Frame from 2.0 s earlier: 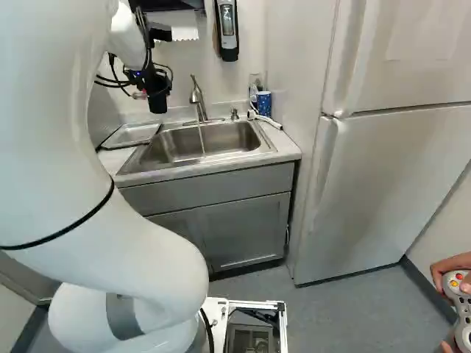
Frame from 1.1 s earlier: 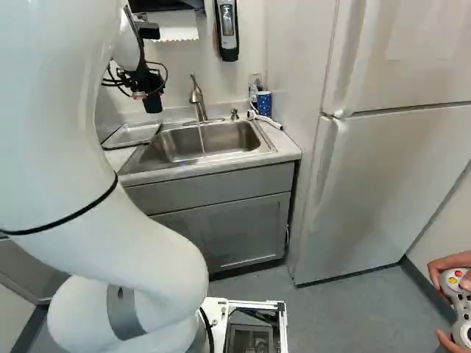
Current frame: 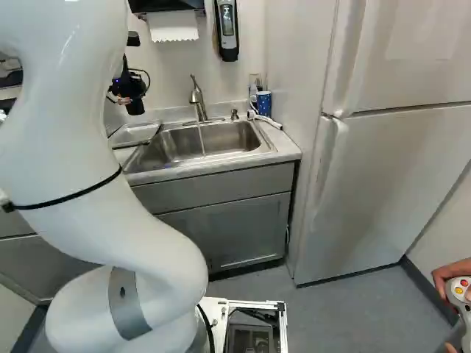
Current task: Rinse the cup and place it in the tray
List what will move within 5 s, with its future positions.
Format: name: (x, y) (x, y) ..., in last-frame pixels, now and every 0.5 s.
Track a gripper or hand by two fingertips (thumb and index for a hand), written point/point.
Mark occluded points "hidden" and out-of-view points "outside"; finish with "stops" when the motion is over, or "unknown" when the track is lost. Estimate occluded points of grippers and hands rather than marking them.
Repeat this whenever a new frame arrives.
dark blue cup: (132, 96) (133, 101) (132, 106) (134, 111) (135, 116) (137, 121) stops
black gripper with orange tips: (121, 99)/(144, 95) (122, 103)/(145, 99) (121, 108)/(145, 104) (123, 113)/(146, 109) (124, 118)/(148, 114) (126, 124)/(149, 119) (121, 118)/(152, 113) (116, 113)/(154, 107) (111, 107)/(157, 101) (117, 95)/(164, 90) (124, 82)/(171, 79)
human hand on the left: (467, 297)/(444, 299) (462, 293)/(443, 299) (456, 287)/(442, 299) (455, 287)/(441, 299) (455, 287)/(440, 299) (455, 288)/(439, 299) (460, 263)/(443, 278) (465, 239)/(447, 257) (470, 214)/(451, 236) (470, 217)/(453, 239) (470, 219)/(454, 243)
human hand on the right: (470, 341)/(447, 343) (470, 341)/(444, 343) (470, 341)/(443, 344) (470, 341)/(443, 344) (470, 340)/(444, 343) (470, 339)/(444, 343) (468, 318)/(446, 322) (465, 297)/(449, 302) (462, 277)/(451, 281) (465, 281)/(453, 285) (467, 285)/(455, 290)

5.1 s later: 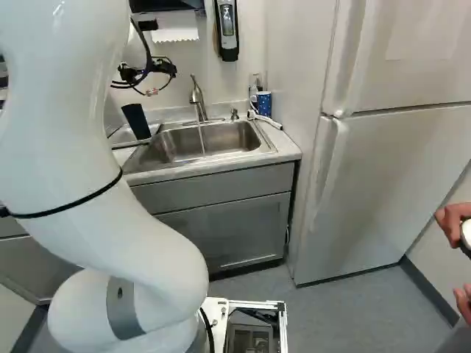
black gripper with orange tips: (125, 79)/(173, 76) (132, 77)/(179, 73) (138, 74)/(185, 69) (145, 72)/(190, 68) (149, 71)/(194, 68) (152, 72)/(195, 68) (152, 73)/(195, 69) (152, 74)/(195, 70) stops
human hand on the left: (470, 220)/(455, 243) (470, 217)/(451, 242) (470, 215)/(447, 240) (470, 216)/(445, 241) (470, 218)/(446, 244) (470, 220)/(447, 245) (470, 220)/(447, 246) (470, 220)/(447, 246) (470, 219)/(445, 245) stops
human hand on the right: (467, 285)/(456, 290) (463, 284)/(452, 289) (459, 282)/(449, 287) (458, 283)/(447, 287) (458, 286)/(448, 289) (459, 289)/(449, 292) (459, 290)/(449, 293) (459, 290)/(448, 292) (456, 289)/(447, 291) (454, 289)/(446, 290) (453, 287)/(445, 290)

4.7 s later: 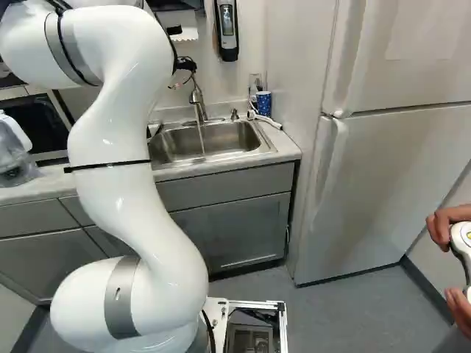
black gripper with orange tips: (152, 74)/(194, 71) (150, 77)/(194, 74) (147, 82)/(191, 78) (145, 85)/(190, 79) (140, 88)/(184, 81) (140, 92)/(181, 86) (148, 100)/(187, 94) (156, 106)/(192, 100) (162, 109)/(199, 102) (168, 112)/(205, 105) (169, 113)/(206, 105)
human hand on the left: (470, 220)/(444, 246) (470, 219)/(442, 244) (470, 220)/(442, 246) (470, 222)/(442, 248) (470, 225)/(441, 251) (470, 227)/(440, 254) (470, 227)/(437, 253) (470, 233)/(440, 259) (470, 248)/(451, 272) (470, 263)/(462, 286) (469, 254)/(453, 272)
human hand on the right: (454, 288)/(446, 290) (452, 287)/(444, 290) (451, 287)/(444, 290) (453, 289)/(445, 293) (453, 293)/(445, 296) (450, 296)/(442, 299) (447, 294)/(440, 298) (444, 293)/(438, 297) outside outside outside

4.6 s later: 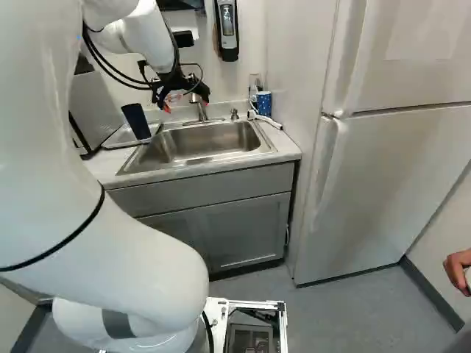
dark blue cup: (137, 121) (141, 119) (146, 117) (154, 114) (176, 109) (190, 105) (191, 103) stops
metal faucet handle: (195, 84) (198, 83) (201, 83) (207, 82) (225, 79) (238, 78) stops
black gripper with orange tips: (169, 113)/(206, 105) (169, 113)/(206, 105) (169, 113)/(207, 105) (169, 113)/(207, 105) (169, 113)/(206, 106) (169, 113)/(206, 106) (169, 113)/(206, 106) (169, 113)/(206, 106) (171, 115)/(208, 109) (173, 119)/(210, 113) (177, 124)/(214, 117)
human hand on the left: (470, 266)/(464, 289) (468, 251)/(450, 268) (465, 236)/(435, 248) (463, 223)/(425, 230) (462, 215)/(428, 224) (448, 205)/(421, 218) (425, 192)/(405, 206) outside outside (466, 278)/(459, 272) (465, 273)/(457, 267)
human hand on the right: outside outside outside (470, 265)/(435, 266) (470, 251)/(434, 257) (467, 234)/(423, 248) (450, 212)/(409, 235) outside outside outside outside

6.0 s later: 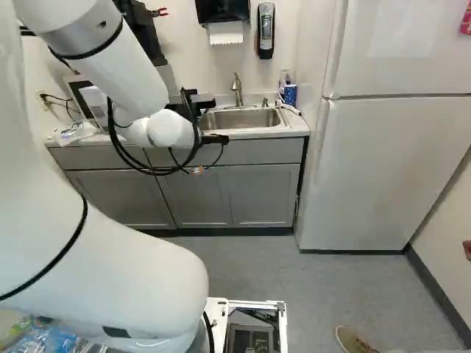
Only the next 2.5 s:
black gripper with orange tips: (183, 140)/(225, 138) (187, 154)/(229, 151) (189, 165)/(232, 160) (190, 171)/(233, 165) stops
human hand on the left: (470, 252)/(468, 258) (470, 257)/(469, 265) (470, 254)/(470, 259) (470, 254)/(470, 259) (470, 248)/(470, 252) (470, 228)/(470, 233)

